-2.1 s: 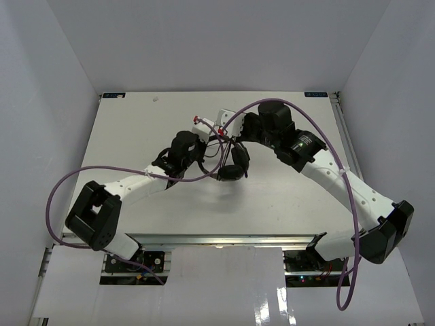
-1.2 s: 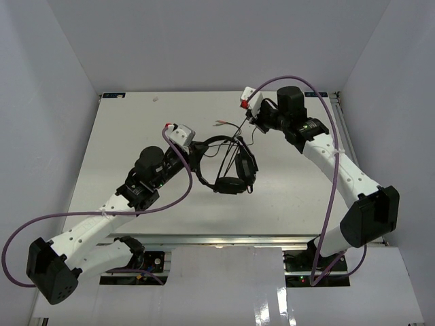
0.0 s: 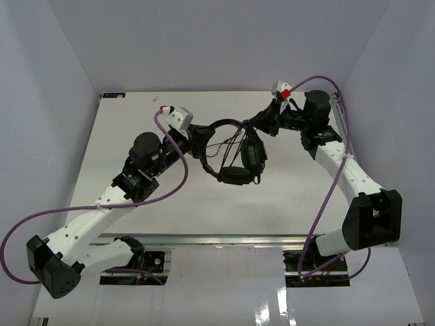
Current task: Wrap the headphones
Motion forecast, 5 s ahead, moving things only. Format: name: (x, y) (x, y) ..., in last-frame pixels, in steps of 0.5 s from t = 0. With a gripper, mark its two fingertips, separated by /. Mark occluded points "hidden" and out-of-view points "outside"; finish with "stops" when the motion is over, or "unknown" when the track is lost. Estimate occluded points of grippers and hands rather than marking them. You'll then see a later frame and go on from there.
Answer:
black headphones with cable: (235, 153) (238, 154) (251, 127) (252, 86) (232, 62) (194, 55) (177, 70) (190, 116) (207, 140) (224, 162) (226, 174)
robot's left gripper: (212, 127)/(215, 130) (213, 130)/(216, 132) (229, 100)/(232, 102) (219, 65)/(223, 66) (190, 48)/(195, 49) (150, 49)/(155, 48) (141, 73)/(145, 73) (159, 118)/(163, 118) (183, 136)/(187, 136) (200, 145)/(203, 146) (205, 155)/(208, 157)
robot's right gripper: (247, 122)/(247, 121) (249, 118)/(249, 117) (229, 123)/(229, 122) (200, 138)/(200, 137) (197, 180)/(196, 180) (209, 196)/(208, 196) (216, 190)/(216, 190) (230, 164)/(230, 164) (232, 135)/(232, 135) (234, 123)/(234, 123) (242, 114)/(242, 113)

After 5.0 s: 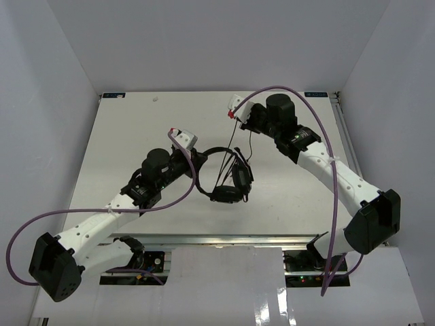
black headphones with cable: (226, 175) (231, 156) (236, 132) (242, 94) (223, 70) (204, 84) (204, 126) (216, 163) (222, 178) stops
robot's left gripper: (205, 155)/(208, 157) (205, 145)/(208, 147) (216, 100)/(219, 102) (202, 63)/(206, 65) (182, 52)/(187, 53) (159, 76)/(164, 76) (173, 117)/(177, 118) (200, 149)/(203, 151) (199, 156)/(202, 158) (200, 158)/(202, 160) (202, 151)/(205, 154)
robot's right gripper: (243, 113)/(243, 113) (243, 121)/(243, 121) (219, 141)/(219, 141) (211, 166)/(210, 165) (212, 169)/(212, 169) (226, 173)/(226, 173) (243, 129)/(243, 128) (235, 127)/(235, 127) (233, 135)/(233, 134) (236, 136)/(236, 136) (235, 147)/(235, 147)

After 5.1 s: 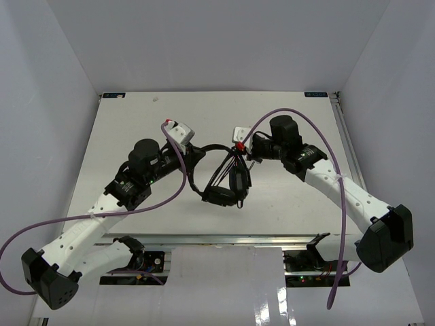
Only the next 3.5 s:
black headphones with cable: (222, 176) (225, 171) (226, 168) (223, 165) (217, 160) stops
robot's left gripper: (203, 150)/(205, 152) (206, 144)/(209, 146) (205, 148)/(208, 150) (198, 148)/(201, 149) (194, 153)/(197, 154) (184, 144)/(204, 146) (178, 128)/(200, 133) (169, 160)/(187, 170)
robot's right gripper: (234, 151)/(234, 150) (231, 161)/(234, 144) (242, 155)/(248, 134) (261, 150)/(272, 133) (263, 164)/(275, 148) (265, 165)/(278, 150) (269, 166)/(284, 151) (281, 162)/(301, 153)

